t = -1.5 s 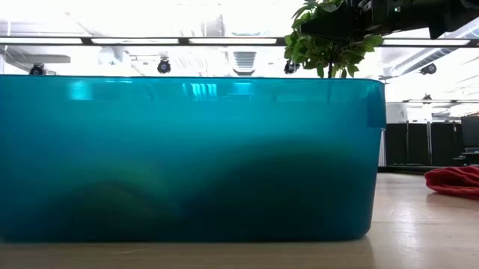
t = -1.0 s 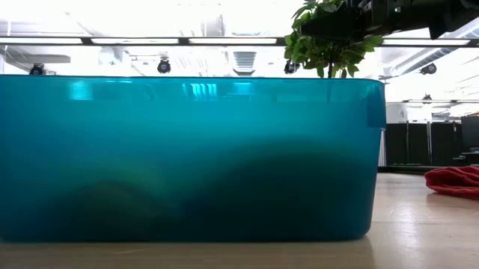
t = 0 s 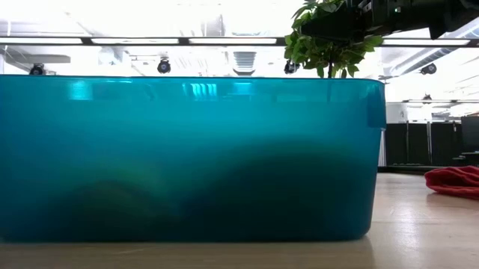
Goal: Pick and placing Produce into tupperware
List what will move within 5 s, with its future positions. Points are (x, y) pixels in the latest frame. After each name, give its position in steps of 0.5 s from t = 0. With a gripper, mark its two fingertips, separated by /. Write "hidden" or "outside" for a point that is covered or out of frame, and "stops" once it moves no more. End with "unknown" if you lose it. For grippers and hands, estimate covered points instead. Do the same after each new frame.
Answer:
yellow banana: hidden hidden (54, 84) (79, 115) (110, 154) (129, 178) stops
robot's left gripper: outside outside (38, 68)/(38, 68) (146, 34)/(146, 34) outside (197, 20)/outside outside outside outside outside outside
robot's right gripper: (300, 30)/(300, 30) (300, 30)/(300, 30) (300, 29)/(300, 29) (300, 29)/(300, 29) (300, 29)/(300, 29) (300, 29)/(300, 29) outside outside outside (377, 57)/(377, 57) (370, 75)/(370, 75)

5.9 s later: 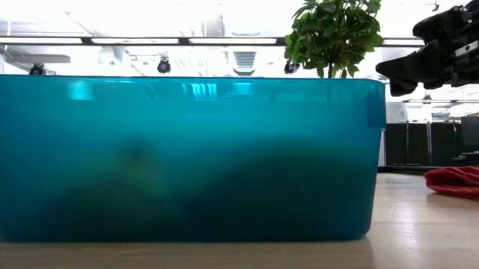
robot's left gripper: outside outside outside (143, 19)/(143, 18) (122, 44)/(121, 44) (114, 65)/(114, 65) (115, 74)/(114, 74) (112, 71)/(112, 71) stops
robot's right gripper: (376, 68)/(376, 68) (374, 74)/(374, 74) (374, 75)/(374, 75) (374, 75)/(374, 75) (374, 75)/(374, 75) (374, 75)/(374, 75) (374, 74)/(374, 74) (375, 74)/(375, 75) (374, 77)/(374, 77) stops

